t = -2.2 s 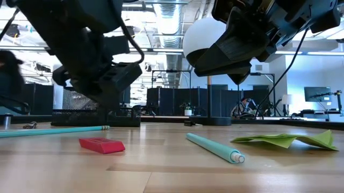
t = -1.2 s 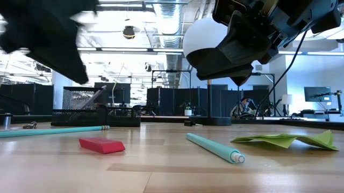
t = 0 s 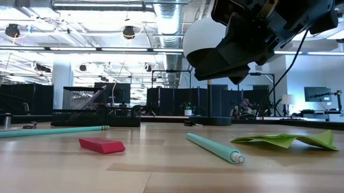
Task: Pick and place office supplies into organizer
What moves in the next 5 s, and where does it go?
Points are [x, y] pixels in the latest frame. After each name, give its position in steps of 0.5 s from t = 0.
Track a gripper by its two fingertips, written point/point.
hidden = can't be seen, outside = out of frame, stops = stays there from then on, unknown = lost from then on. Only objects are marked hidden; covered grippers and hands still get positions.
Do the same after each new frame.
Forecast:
teal wooden pencil: [49, 131] [49, 131] [49, 131] [49, 131] [51, 131] [53, 131] [55, 132] [57, 132] [58, 132] stops
robot's left gripper: outside outside [9, 109]/[14, 110] [20, 138]/[27, 138] [39, 143]/[45, 143] [50, 145]/[57, 144] [59, 143]/[66, 145] [56, 144]/[64, 146] [53, 143]/[61, 145] [53, 148]/[60, 151] [51, 147]/[60, 150]
robot's right gripper: [198, 74]/[197, 77] [193, 65]/[192, 68] [191, 60]/[190, 64] [191, 61]/[190, 64] [191, 60]/[190, 64] [191, 60]/[190, 63] [191, 59]/[190, 63] [200, 54]/[198, 58] [195, 56]/[194, 60] [195, 56]/[194, 60] [201, 52]/[200, 56]

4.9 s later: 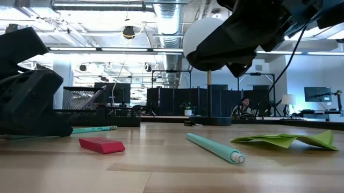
teal wooden pencil: [58, 132] [68, 124] [78, 116] [89, 108] [99, 78] [109, 48] [119, 19] [118, 24] [123, 46] [116, 31] [106, 50]
robot's left gripper: [50, 146]/[60, 149] [60, 147]/[61, 148] [77, 132]/[78, 132] [91, 105]/[91, 105] [115, 25]/[116, 25] [121, 19]/[121, 19] [122, 20]/[122, 20] [123, 21]/[124, 21] [126, 11]/[128, 10] outside outside
robot's right gripper: [200, 53]/[198, 57] [204, 50]/[202, 55] [204, 50]/[202, 55] [202, 52]/[200, 56] [150, 12]/[149, 20] [142, 30]/[144, 48] [131, 3]/[133, 25] [131, 15]/[131, 17] [132, 31]/[133, 32] [124, 14]/[125, 15] [102, 59]/[103, 60]

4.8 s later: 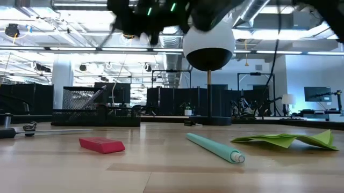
teal wooden pencil: [111, 33] [98, 76] [91, 69] [94, 87] [96, 94] stops
mint green pen: [215, 147] [215, 147] [215, 147] [215, 147] [215, 147] [215, 147] [215, 147] [215, 147] [215, 147] [220, 145] [236, 140]
crumpled green sticky note: [288, 140] [288, 140] [288, 140] [288, 140] [288, 140] [288, 140] [288, 140] [288, 140] [288, 140] [288, 140] [294, 137]
robot's right gripper: [110, 29]/[111, 29] [99, 64]/[101, 65] [93, 59]/[95, 60] [94, 74]/[95, 74] [90, 75]/[101, 78] [101, 82]/[112, 83] [135, 36]/[144, 40] [221, 17]/[232, 24] [201, 36]/[214, 53] [185, 134]/[201, 141] [218, 145]/[228, 141]

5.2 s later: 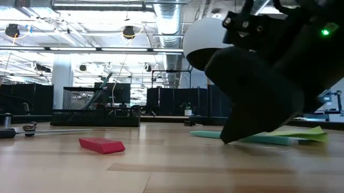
mint green pen: [244, 137] [245, 137] [245, 137] [244, 137] [240, 136] [234, 135] [232, 135] [232, 135] [232, 135] stops
crumpled green sticky note: [298, 135] [298, 135] [298, 135] [297, 135] [290, 133] [283, 132] [281, 132] [271, 131] hidden hidden hidden
robot's right gripper: [227, 141]/[237, 137] [274, 105]/[280, 105] [304, 147]/[305, 144] [293, 160]/[296, 156] [272, 155]/[281, 148] [263, 152]/[271, 146] [264, 142]/[272, 135] [249, 146]/[260, 139] [237, 152]/[250, 147] [252, 159]/[260, 154] [232, 155]/[240, 150]

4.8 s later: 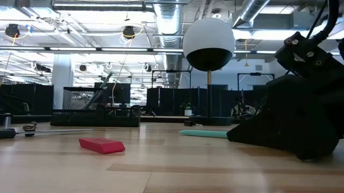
mint green pen: [231, 135] [227, 136] [223, 137] [205, 131] [167, 97] [160, 90] [161, 89] [160, 91] [146, 95] [131, 99] [110, 56]
robot's left gripper: outside outside outside [99, 18]/[99, 18] [140, 49]/[136, 51] [147, 98]/[136, 107] [154, 96]/[146, 105] [153, 97]/[150, 99] [145, 101]/[145, 102] [128, 105]/[127, 106] [107, 55]/[106, 56]
robot's right gripper: [241, 160]/[250, 154] [225, 155]/[228, 153] [222, 154]/[224, 153] [192, 132]/[194, 132] [161, 98]/[164, 99] [156, 89]/[159, 91] [155, 91]/[158, 93] [155, 93]/[158, 94] [155, 89]/[159, 91] [180, 27]/[185, 31] outside

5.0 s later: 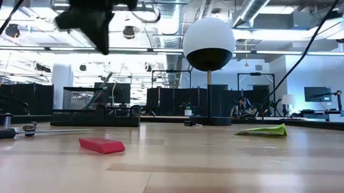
mint green pen: [110, 56] [122, 62] [83, 58] [99, 45] [91, 54] [84, 69] [82, 88] [90, 101] stops
robot's left gripper: [107, 55]/[106, 56] [119, 63]/[119, 63] [82, 59]/[82, 59] [99, 50]/[100, 50] [92, 55]/[92, 55] [85, 71]/[86, 71] [82, 80]/[87, 80] [95, 72]/[101, 70] [125, 24]/[127, 18] [165, 2]/outside outside

